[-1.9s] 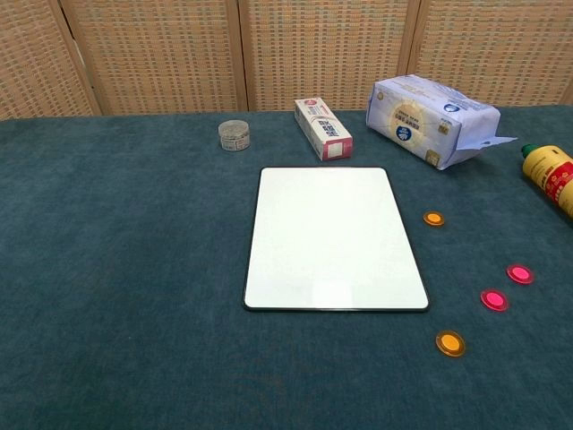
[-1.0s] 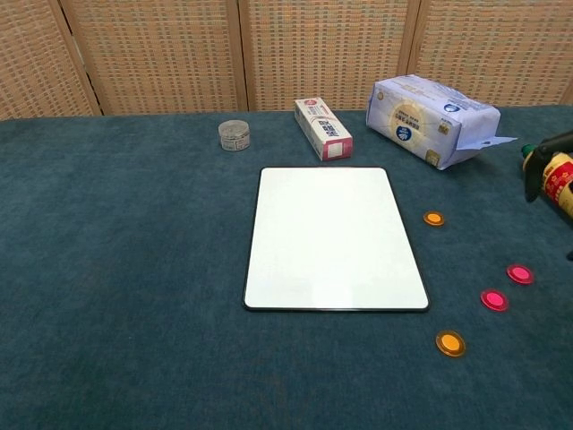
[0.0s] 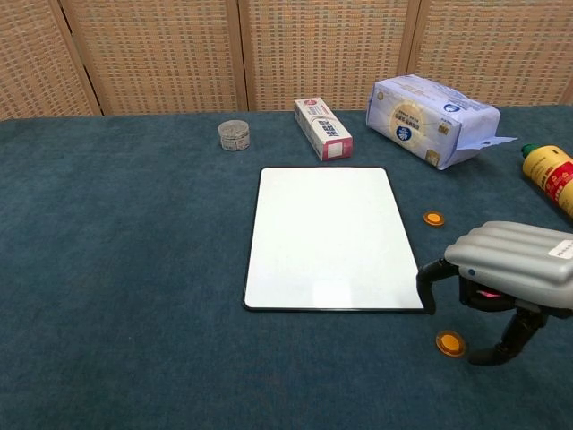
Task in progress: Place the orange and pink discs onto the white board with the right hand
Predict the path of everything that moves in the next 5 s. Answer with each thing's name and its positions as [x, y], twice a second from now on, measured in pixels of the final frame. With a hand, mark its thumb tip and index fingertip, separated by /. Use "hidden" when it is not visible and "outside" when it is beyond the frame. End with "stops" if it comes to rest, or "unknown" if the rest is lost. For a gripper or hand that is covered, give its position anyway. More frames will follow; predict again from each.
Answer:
orange disc: [450, 343] [450, 343] [450, 343] [450, 343] [449, 346] [449, 339] [386, 279] [294, 258] [291, 266] stops
right robot hand: [471, 359]/[432, 313] [459, 363]/[422, 319] [457, 362]/[423, 323] [460, 359]/[431, 326] [459, 361]/[438, 334] [457, 355]/[438, 326] [393, 296]/[377, 269] [303, 263]/[286, 236] [356, 213]/[341, 188] [411, 211]/[397, 190] [427, 220]/[416, 201]

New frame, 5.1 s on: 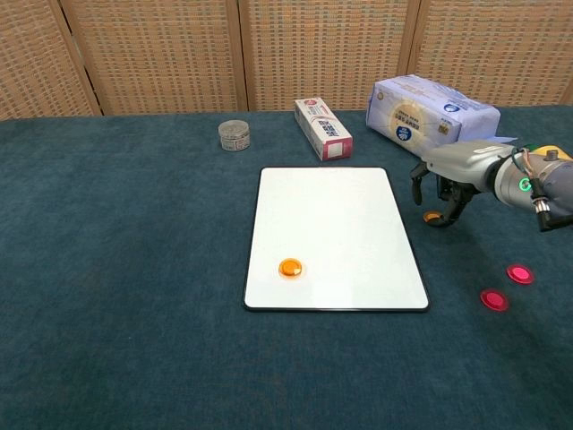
orange disc: [433, 219] [434, 219] [433, 219] [415, 215] [369, 235] [352, 256] stops
right robot hand: [429, 222]/[418, 203] [432, 229]/[423, 210] [431, 230]/[425, 212] [419, 227]/[406, 208] [368, 249]/[357, 228] [365, 258]/[343, 230] [421, 264]/[395, 234] [490, 279]/[462, 249] [511, 284]/[483, 255] [516, 287]/[494, 261] [522, 288]/[508, 268]

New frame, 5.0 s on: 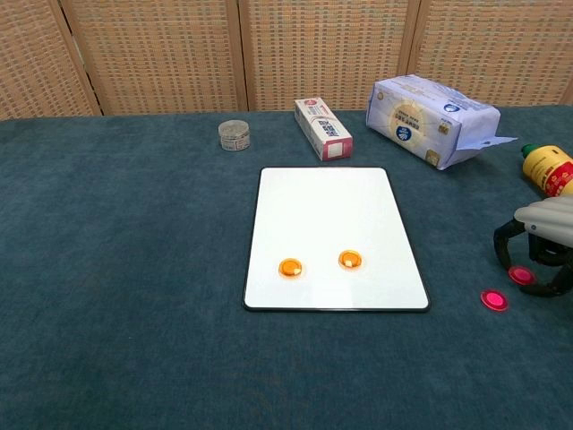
pink disc: [522, 276] [522, 270] [434, 217] [333, 210] [330, 226] stops
right robot hand: [522, 288]/[508, 268] [522, 282]/[509, 262] [436, 229]/[424, 211] [330, 222]/[324, 204] [333, 224]/[311, 186] [395, 233]/[371, 199] [497, 275]/[471, 244] [506, 300]/[480, 268] [504, 311]/[478, 279] [501, 317]/[477, 287] [501, 316]/[480, 289]

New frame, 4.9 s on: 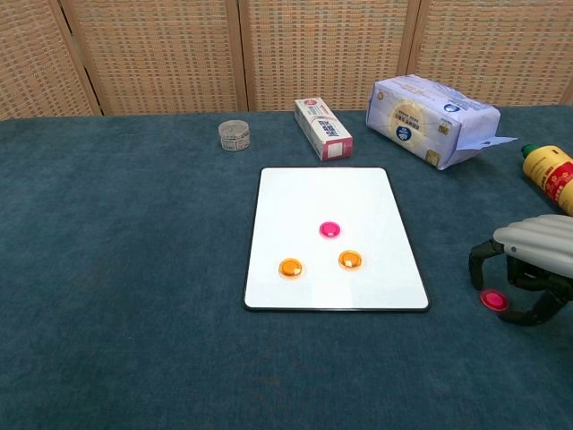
pink disc: [494, 300] [495, 302] [491, 295] [467, 260] [402, 199] [380, 199] [376, 208] [371, 213] [368, 216] [372, 219] [372, 219]
right robot hand: [500, 315]/[479, 288] [501, 317]/[484, 291] [497, 309]/[482, 283] [472, 274]/[460, 249] [405, 211]/[397, 191] [382, 210]/[376, 191] [378, 219]/[372, 200] [374, 225]/[368, 206] [371, 228]/[364, 209] [378, 225]/[367, 204] [399, 191]/[384, 168]

